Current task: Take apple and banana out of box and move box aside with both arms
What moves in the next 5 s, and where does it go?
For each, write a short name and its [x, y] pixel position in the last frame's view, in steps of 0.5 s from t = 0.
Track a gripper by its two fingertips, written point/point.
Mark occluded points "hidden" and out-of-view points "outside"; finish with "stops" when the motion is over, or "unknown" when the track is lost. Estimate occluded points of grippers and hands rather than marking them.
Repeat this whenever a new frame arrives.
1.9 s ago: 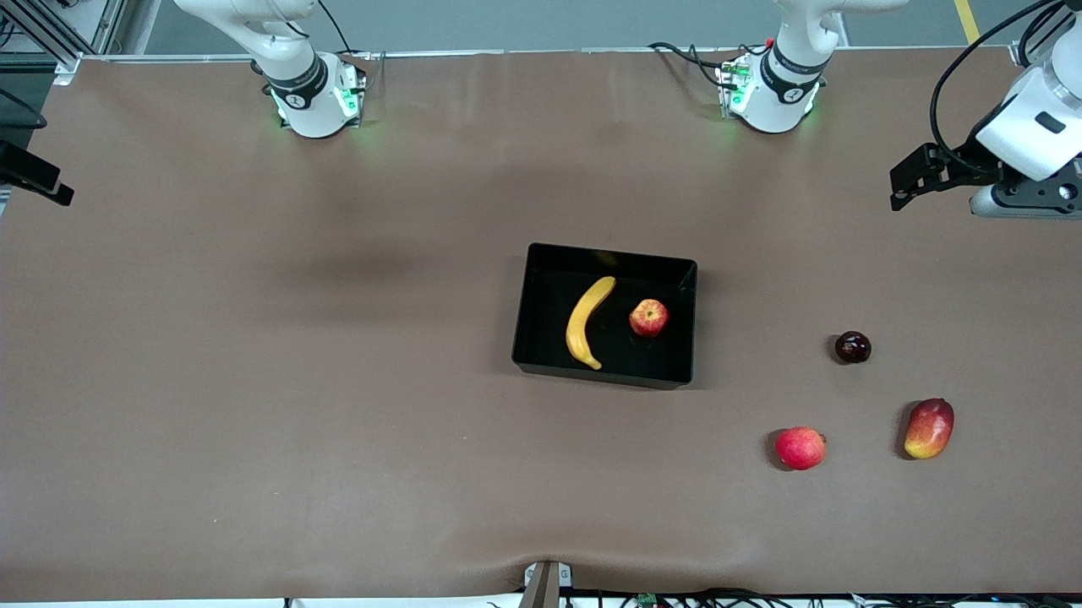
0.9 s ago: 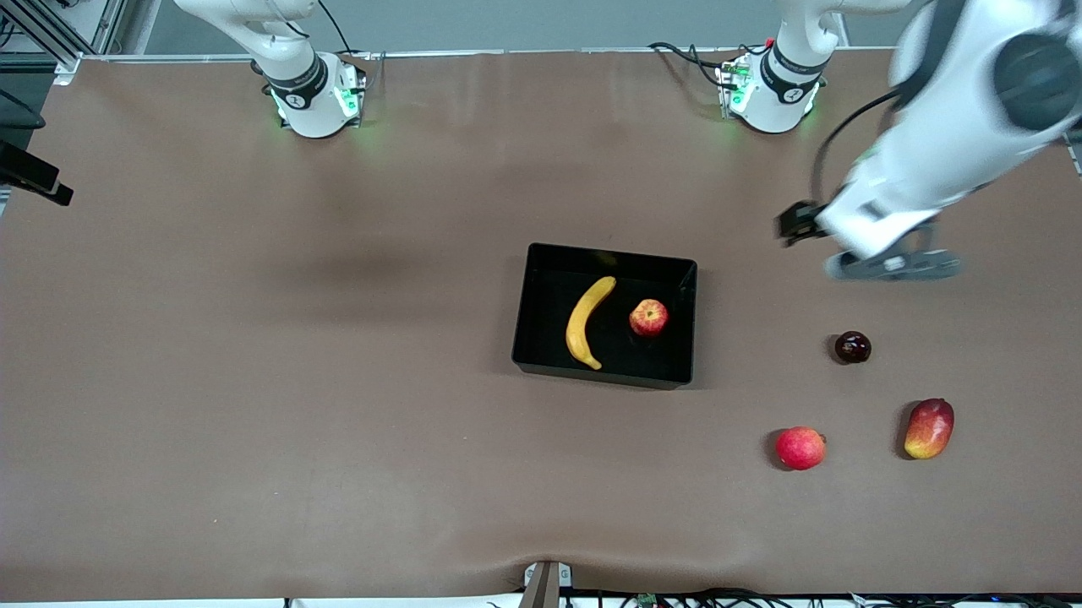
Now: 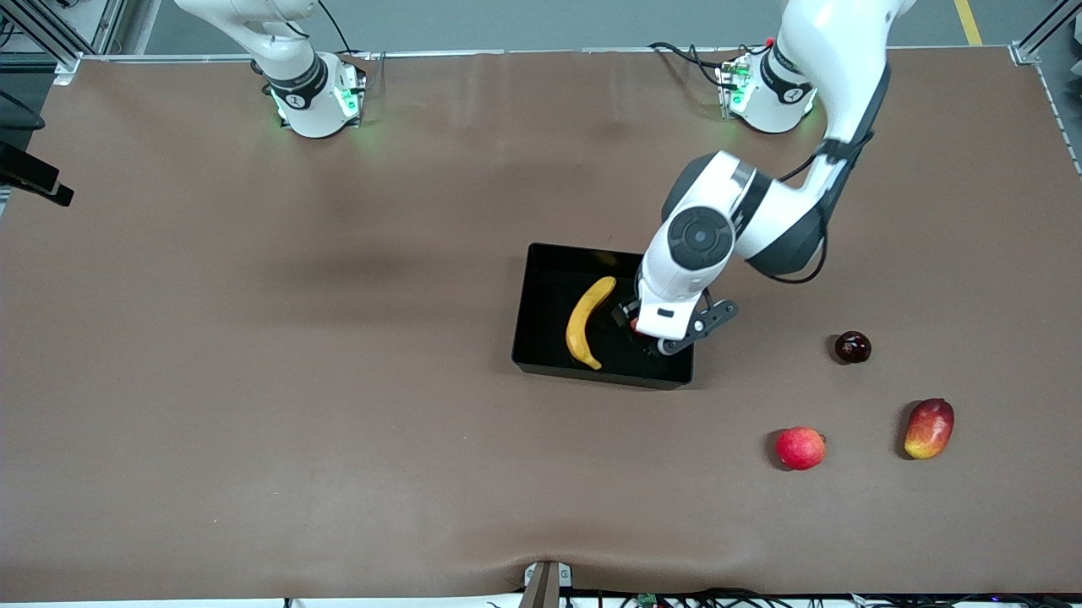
red-yellow apple: [649, 317] hidden hidden hidden hidden [822, 360] [885, 390] [876, 398] [867, 406] stops
robot's left gripper: [628, 314]/[670, 288] [628, 332]/[664, 304] [628, 331]/[659, 306] [630, 339]/[657, 317] [693, 340]/[729, 319] [811, 369]/[848, 352] [869, 398]/[903, 385] [859, 412]/[891, 399] [850, 413]/[882, 400] [845, 418]/[881, 405] [829, 415]/[877, 404]
robot's right gripper: outside/[68, 199] outside/[64, 201] [0, 193]/[68, 201] [1, 194]/[69, 201] [1, 194]/[68, 202] [8, 200]/[75, 208] [16, 210]/[81, 218] stops

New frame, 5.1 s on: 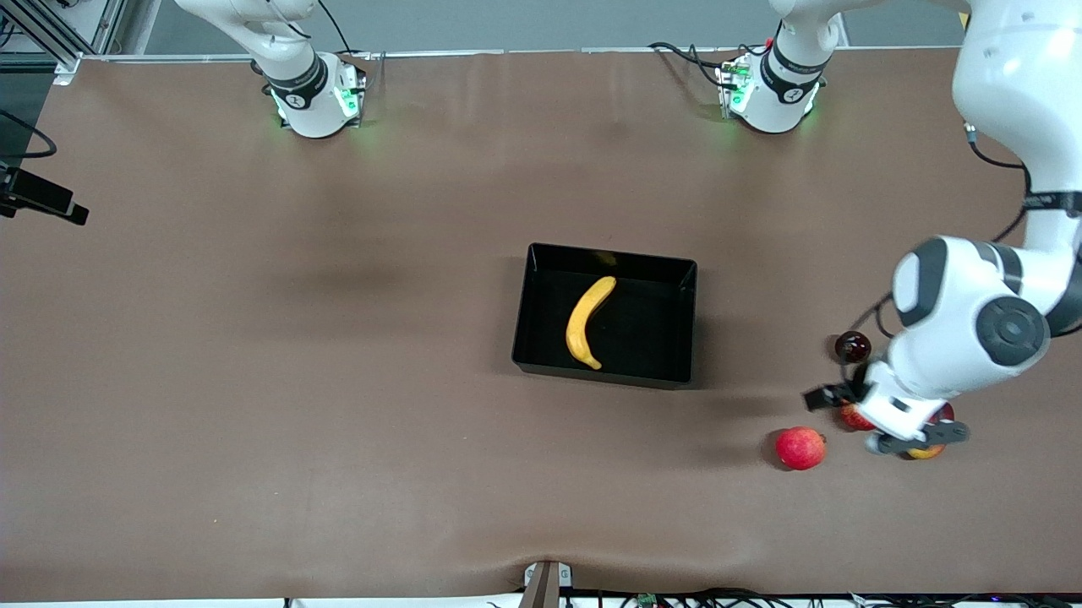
yellow banana: [585, 323] [585, 323] [585, 323] [585, 322] [588, 320] [592, 319] [648, 337] [762, 377] [812, 409] [861, 441] [862, 451]
black box: [605, 316] [605, 316] [605, 316] [605, 316] [605, 316] [605, 316] [605, 316] [605, 316] [605, 316] [605, 316] [575, 320]
robot's left gripper: [811, 407]/[861, 398] [651, 339]/[704, 343] [564, 319]/[611, 329] [549, 319]/[592, 327] [559, 321]/[577, 325] [560, 322]/[577, 326] [599, 330]/[620, 332] [747, 398]/[767, 392] [857, 442]/[872, 431] [874, 472]/[883, 458] [870, 478]/[878, 464]
robot's right gripper: [18, 210]/[83, 218] [19, 211]/[84, 218] [20, 211]/[85, 218] [24, 214]/[88, 221] [68, 258]/[134, 261] [97, 283]/[160, 286] [159, 281]/[215, 281] [329, 283]/[384, 286] [455, 310]/[504, 316] [505, 317]/[530, 319] [508, 319]/[510, 320]

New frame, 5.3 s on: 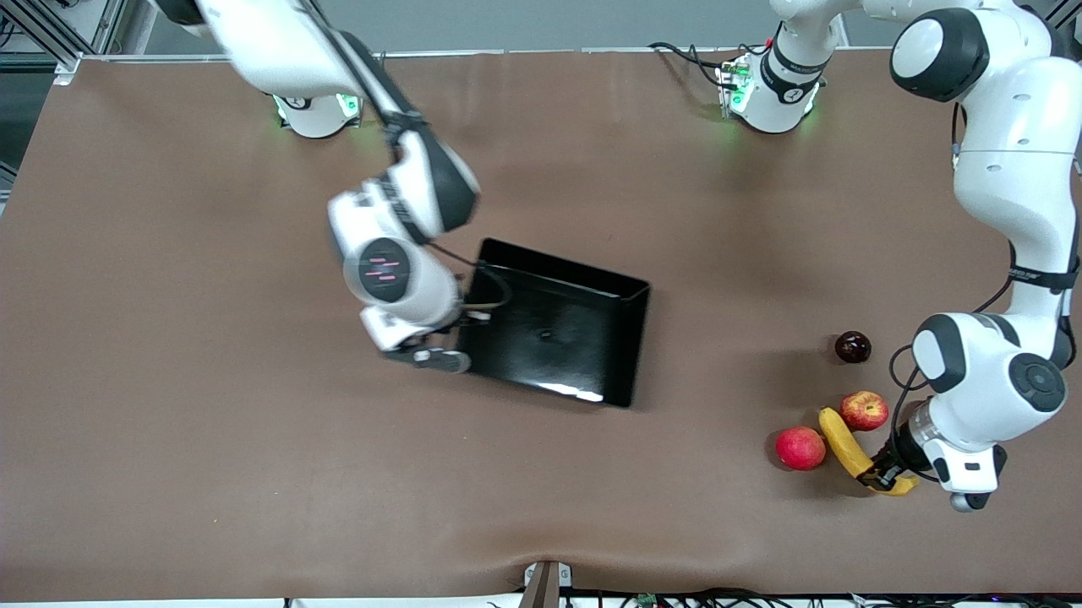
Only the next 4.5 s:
black box: [553, 323] [410, 311] [281, 306] [242, 314] stops
robot's left gripper: [863, 481]/[871, 468] [854, 483]/[863, 470] [861, 496]/[888, 470] [886, 503]/[917, 474] [914, 455]/[957, 428] [920, 378]/[975, 354] [903, 325]/[968, 306] [911, 288]/[983, 275] [911, 264]/[984, 253] [903, 235]/[974, 228]
robot's right gripper: [463, 319]/[466, 320] [307, 308]/[310, 309] [154, 305]/[157, 305] [160, 324]/[162, 324] [145, 325]/[160, 325] [23, 359]/[85, 344] [106, 299]/[176, 300] [55, 203]/[125, 206] [46, 205]/[115, 201] [41, 204]/[110, 201]

